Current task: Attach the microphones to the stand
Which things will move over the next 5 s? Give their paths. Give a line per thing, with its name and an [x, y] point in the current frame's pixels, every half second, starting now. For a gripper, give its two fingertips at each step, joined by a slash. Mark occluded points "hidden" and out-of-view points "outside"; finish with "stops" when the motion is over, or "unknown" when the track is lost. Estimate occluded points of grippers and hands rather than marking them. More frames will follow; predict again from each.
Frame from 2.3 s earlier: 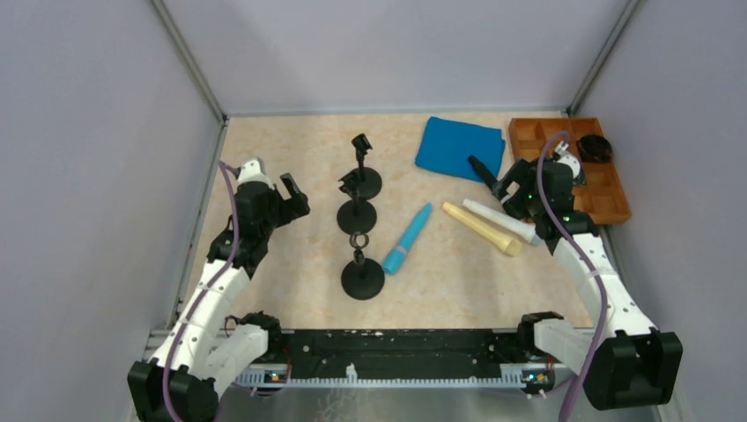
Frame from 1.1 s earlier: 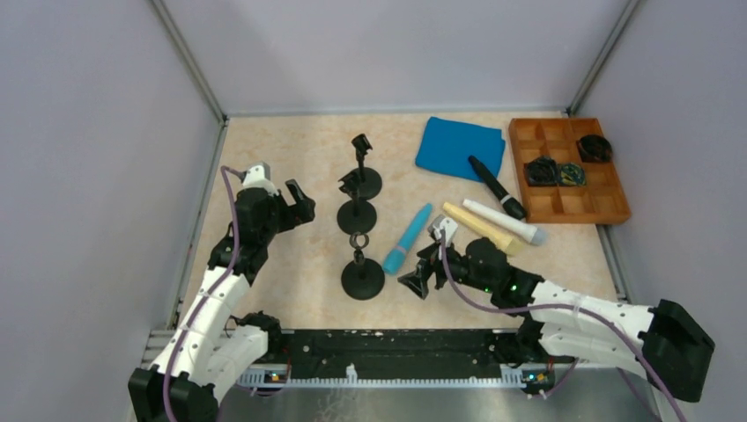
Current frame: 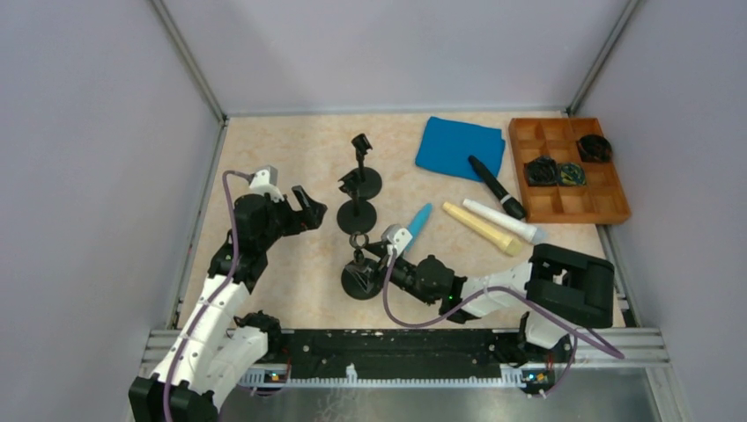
blue microphone: [407, 239] [407, 239] [417, 244] [427, 249] [429, 249] [430, 249] [430, 249] [430, 249] [433, 250] [444, 232] [446, 211]
black stand with ring clip: [362, 270] [362, 265] [373, 239] [383, 228] [384, 232] stops
robot's left gripper: [296, 211]/[325, 206] [306, 216]/[333, 213] [310, 216]/[336, 214] [320, 220]/[346, 221] [337, 230]/[363, 241] [359, 222]/[382, 246] [353, 216]/[378, 240] [346, 218]/[372, 240] [330, 205]/[361, 221] [310, 180]/[344, 188] [365, 157]/[394, 175]
robot's right gripper: [347, 264]/[362, 247] [355, 243]/[359, 238] [365, 219]/[370, 215] [373, 211]/[377, 206] [384, 238]/[393, 222] [415, 232]/[432, 226] [425, 250]/[450, 254] [422, 249]/[441, 253] [428, 246]/[438, 246] [437, 230]/[446, 229] [440, 203]/[449, 197]

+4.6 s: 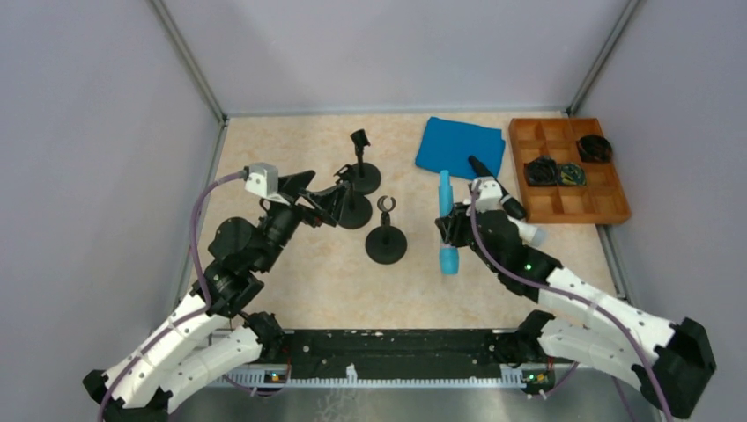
blue microphone: [447, 225] [446, 206] [440, 208] [434, 209] [428, 211] [418, 200] [417, 187] [420, 193] [421, 200] [439, 199] [473, 189]
robot's left gripper: [316, 171]/[349, 182] [387, 166]/[412, 186] [420, 177]/[440, 204] [427, 182]/[443, 201] [434, 185]/[441, 196] [412, 172]/[421, 185] [416, 177]/[425, 195] [422, 189]/[431, 207] [421, 201]/[428, 218] [403, 203]/[420, 248] [379, 206]/[397, 252]
robot's right gripper: [440, 218]/[449, 217] [437, 204]/[445, 196] [421, 211]/[428, 202] [418, 216]/[423, 206] [419, 215]/[432, 194] [443, 193]/[458, 178] [464, 173]/[456, 179] [441, 173]/[429, 182] [434, 180]/[427, 185] [451, 183]/[445, 185] [485, 179]/[483, 180]

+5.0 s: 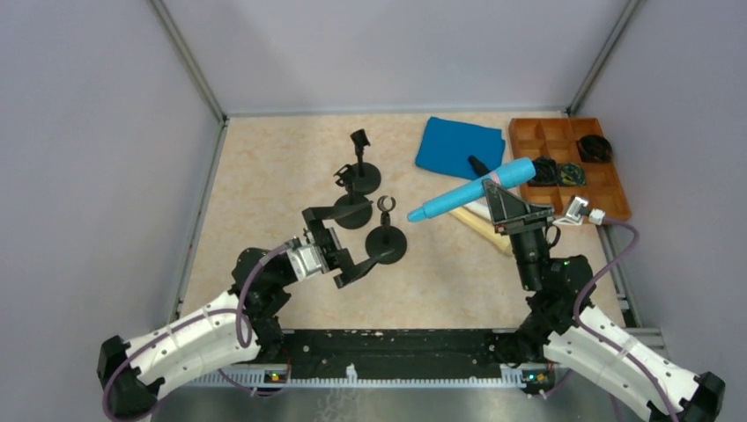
blue microphone: [475, 189] [490, 190] [484, 199] [475, 208] [463, 217] stops
robot's left gripper: [373, 204]/[393, 249] [344, 199]/[373, 225] [326, 206]/[359, 217] [334, 219]/[366, 226] [348, 245]/[377, 251] [351, 246]/[379, 257] [365, 238]/[392, 256] [376, 233]/[401, 251] [381, 230]/[402, 246] [387, 215]/[404, 228] [399, 214]/[406, 220]
robot's right gripper: [487, 179]/[487, 179] [492, 181]/[499, 183] [486, 190]/[495, 191] [473, 197]/[483, 198] [458, 209]/[467, 208] stops

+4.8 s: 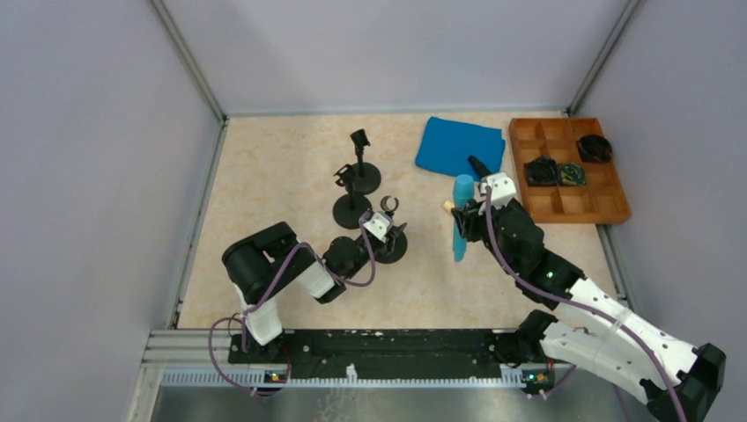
blue microphone: [462, 216] [462, 216] [462, 213] [449, 222] [443, 230] [443, 212] [434, 184] [416, 187] [401, 193] stops
black stand with ring clip: [388, 235] [393, 239] [388, 256] [384, 266] [382, 272] stops
robot's left gripper: [395, 214]/[407, 223] [405, 218]/[412, 226] [401, 237]/[407, 246] [397, 254]/[402, 263] [395, 256]/[399, 265] [395, 256]/[400, 265] [396, 257]/[400, 267] stops
robot's right gripper: [457, 207]/[466, 204] [457, 207]/[467, 205] [458, 205]/[467, 202] [449, 208]/[458, 204] [435, 221]/[444, 217] [445, 212]/[454, 208] [428, 178]/[437, 173] [412, 185]/[419, 178] [391, 198]/[397, 188] [388, 202]/[393, 192] [392, 197]/[397, 187]

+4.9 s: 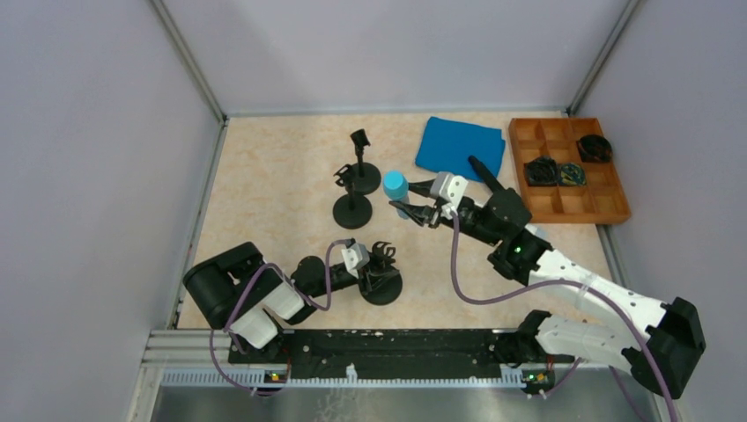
blue microphone: [398, 192] [393, 203] [384, 218] [371, 230] [368, 227] [371, 224] [375, 224] [379, 226] [385, 223] [395, 205] [407, 187]
black stand with ring clip: [381, 276] [381, 276] [381, 276] [381, 276] [381, 276] [382, 276] [385, 275] [391, 277] [392, 276] [394, 269] [396, 264]
robot's left gripper: [396, 262]/[399, 271] [396, 262]/[399, 272] [396, 262]/[400, 272] [396, 262]/[400, 272] [397, 262]/[400, 272] [397, 264]/[402, 276] [395, 251]/[403, 277] [395, 254]/[399, 273] [402, 255]/[403, 264] [399, 240]/[404, 246] [400, 235]/[408, 240]
robot's right gripper: [392, 197]/[397, 187] [385, 211]/[388, 198] [377, 232]/[376, 219] [367, 238]/[367, 225] [363, 232]/[363, 220] [365, 229]/[366, 217] [371, 229]/[372, 216] [373, 230]/[375, 218] [379, 230]/[380, 218] [388, 206]/[393, 194] [403, 190]/[410, 178]

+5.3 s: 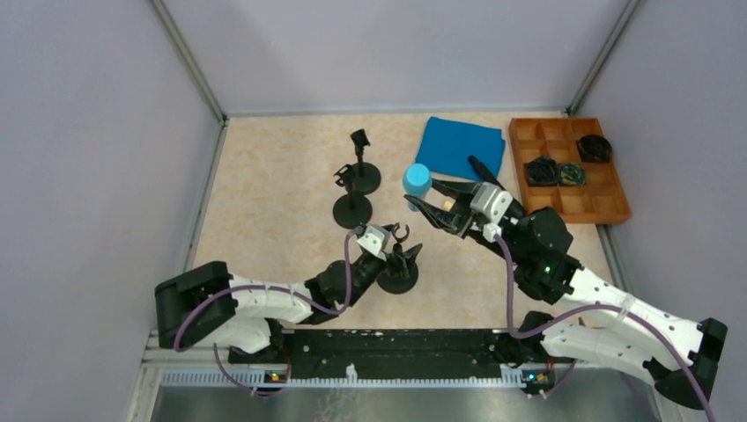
robot's left gripper: [394, 226]/[421, 244] [385, 231]/[404, 257] [406, 249]/[413, 274] [413, 247]/[416, 269] [417, 254]/[418, 262] [415, 244]/[420, 253] [391, 227]/[400, 232] [380, 234]/[405, 252] [377, 237]/[396, 259] [386, 239]/[400, 264] [389, 239]/[401, 260]

